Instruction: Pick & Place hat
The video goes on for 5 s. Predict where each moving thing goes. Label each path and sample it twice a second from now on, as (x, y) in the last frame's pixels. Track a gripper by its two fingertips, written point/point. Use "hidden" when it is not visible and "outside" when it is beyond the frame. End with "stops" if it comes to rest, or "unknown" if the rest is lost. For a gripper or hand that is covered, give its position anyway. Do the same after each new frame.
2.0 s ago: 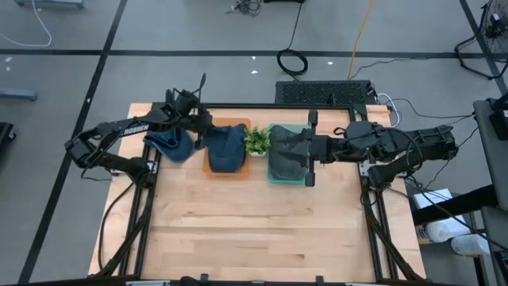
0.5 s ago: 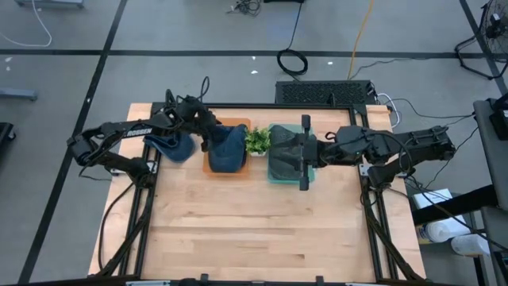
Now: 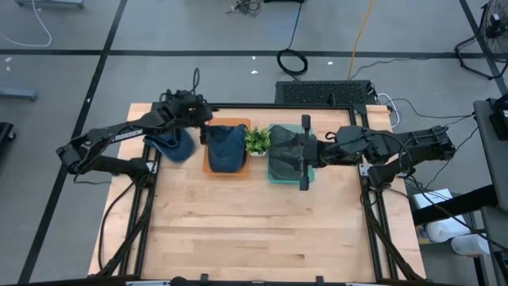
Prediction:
robot's left gripper: (220, 112)/(224, 130) (193, 110)/(202, 126) (184, 131)/(193, 144) (187, 142)/(198, 151) (178, 155)/(190, 163) (176, 156)/(186, 168) (171, 158)/(181, 170) (167, 157)/(177, 169) (168, 157)/(180, 168) (164, 155)/(181, 159) (158, 152)/(175, 148)
robot's right gripper: (270, 155)/(270, 147) (270, 155)/(270, 147) (270, 155)/(270, 147) (270, 156)/(270, 148) (272, 158)/(272, 151) (273, 160)/(273, 152) (273, 160)/(273, 152) (274, 161)/(273, 153) (274, 161)/(273, 153) (274, 161)/(273, 153) (275, 172)/(274, 164)

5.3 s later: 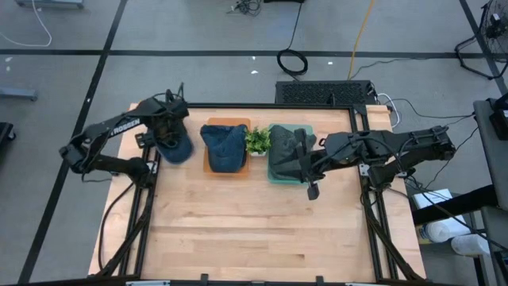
blue baseball cap: (170, 142) (170, 142) (170, 142) (173, 140) (179, 134) (181, 115) (178, 87) (190, 79) (196, 70) (207, 85) (219, 107)
robot's left gripper: (153, 148)/(170, 142) (153, 146)/(169, 139) (148, 148)/(164, 141) (161, 151)/(175, 144) (169, 147)/(171, 146) (171, 119)/(172, 119) (169, 95)/(170, 95) (184, 88)/(184, 88) (198, 75)/(199, 76) (200, 87)/(200, 89) (209, 107)/(209, 108)
robot's right gripper: (277, 173)/(275, 165) (278, 173)/(277, 166) (279, 173)/(277, 166) (279, 173)/(277, 166) (279, 173)/(277, 166) (276, 172)/(274, 165) (271, 167)/(270, 160) (269, 153)/(269, 145) (266, 135)/(266, 128) (266, 130)/(265, 128) (270, 129)/(264, 133)

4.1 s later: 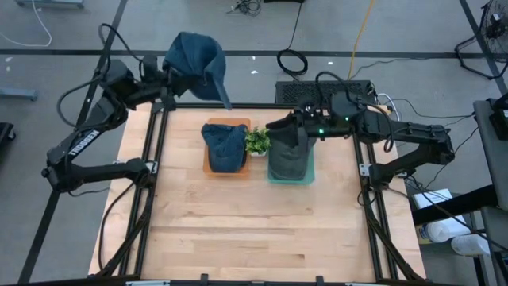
blue baseball cap: (198, 68) (210, 89) (221, 111) (235, 128) (245, 135) (246, 139) (251, 139) (265, 136) (277, 129) (281, 115) (268, 119)
robot's left gripper: (199, 75)/(199, 76) (200, 93)/(200, 94) (216, 108)/(216, 109) (240, 115)/(240, 116) (253, 120)/(253, 122) (255, 122)/(255, 125) (255, 116)/(254, 123) (253, 119)/(248, 128) (239, 125)/(231, 131) (229, 116)/(221, 122) (233, 110)/(222, 118)
robot's right gripper: (266, 134)/(266, 127) (266, 131)/(264, 130) (272, 129)/(265, 133) (277, 131)/(268, 136) (280, 134)/(270, 138) (276, 137)/(276, 137) (282, 132)/(282, 132) (304, 130)/(304, 130) (305, 135)/(305, 135) (309, 124)/(309, 124) (292, 130)/(292, 130)

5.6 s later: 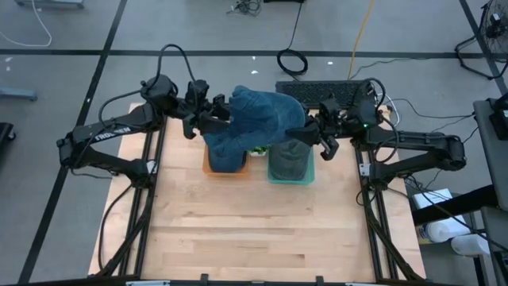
blue baseball cap: (260, 119) (259, 119) (251, 122) (233, 126) (206, 124) (216, 121) (218, 128) (220, 136) (222, 142) stops
robot's left gripper: (240, 119)/(231, 127) (239, 120)/(235, 124) (233, 119)/(232, 120) (208, 105)/(207, 105) (198, 111)/(196, 111) (213, 112)/(212, 113) (210, 125)/(210, 127) (213, 134)/(212, 135) (217, 138)/(216, 139) (221, 137)/(221, 138) (228, 133)/(227, 134)
robot's right gripper: (286, 130)/(286, 130) (284, 130)/(284, 130) (286, 130)/(285, 129) (307, 146)/(299, 138) (310, 146)/(303, 136) (310, 146)/(303, 136) (308, 142)/(302, 131) (306, 139)/(301, 128) stops

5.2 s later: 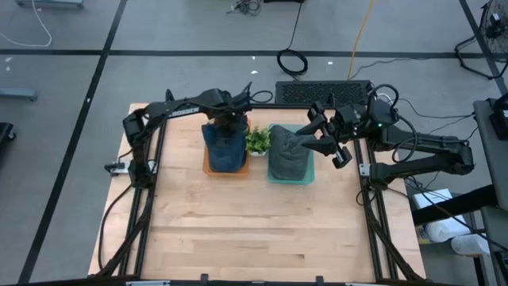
robot's left gripper: (227, 133)/(227, 134) (231, 133)/(231, 134) (229, 131)/(230, 137) (228, 121)/(232, 134) (232, 103)/(239, 118) (220, 98)/(221, 119) (205, 111)/(201, 136) (182, 112)/(182, 135) (170, 120)/(171, 140) (172, 129)/(172, 147) (176, 135)/(177, 151)
robot's right gripper: (302, 142)/(297, 133) (299, 145)/(295, 135) (300, 147)/(295, 137) (300, 146)/(295, 137) (298, 142)/(294, 132) (298, 142)/(294, 132) (302, 144)/(298, 135) (324, 130)/(323, 121) (335, 140)/(333, 132) (331, 145)/(331, 137) (329, 146)/(329, 139)

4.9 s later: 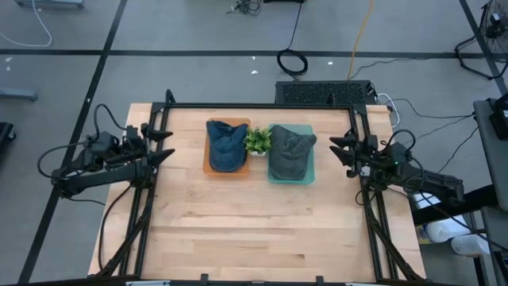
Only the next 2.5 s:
robot's left gripper: (176, 134)/(177, 150) (177, 139)/(179, 155) (186, 136)/(190, 150) (198, 144)/(199, 158) stops
robot's right gripper: (330, 145)/(330, 138) (322, 151)/(322, 145) (318, 152)/(320, 147) stops

